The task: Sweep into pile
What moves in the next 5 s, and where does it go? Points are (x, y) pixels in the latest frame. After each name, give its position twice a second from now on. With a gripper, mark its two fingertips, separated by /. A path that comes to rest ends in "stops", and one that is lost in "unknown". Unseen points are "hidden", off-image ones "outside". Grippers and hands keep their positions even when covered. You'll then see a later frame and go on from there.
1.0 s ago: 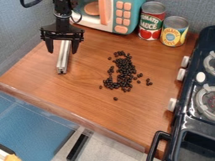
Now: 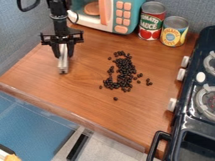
silver aluminum bar: (63, 54) (71, 60) (78, 65) (87, 72) (100, 85) (114, 98) (116, 101) (117, 103) (119, 100) (122, 94) (125, 88)
black robot gripper: (57, 57)/(71, 56) (65, 63)/(77, 59) (73, 69)/(83, 62) (82, 76)/(91, 68) (97, 90)/(106, 83) (113, 105)/(120, 98) (117, 109)/(123, 102) (118, 110)/(124, 103) (120, 107)/(126, 100) (124, 101)/(129, 94) (127, 94)/(132, 88)

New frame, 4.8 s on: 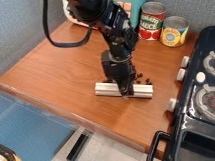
silver aluminum bar: (124, 90) (125, 84) (123, 75) (121, 66) (118, 61) (117, 59) (97, 64) (92, 57) (90, 64) (89, 71) (87, 78)
pile of dark beans: (124, 71) (124, 68) (122, 63) (121, 58) (120, 55) stops
black robot gripper: (126, 96)/(131, 90) (128, 90)/(132, 84) (127, 81)/(129, 74) (126, 72)/(127, 65) (123, 66)/(124, 59) (122, 64)/(122, 57) (101, 69)/(102, 62) (95, 62)/(97, 55) (92, 72)/(97, 61) (90, 81)/(96, 67) (87, 91)/(96, 74)

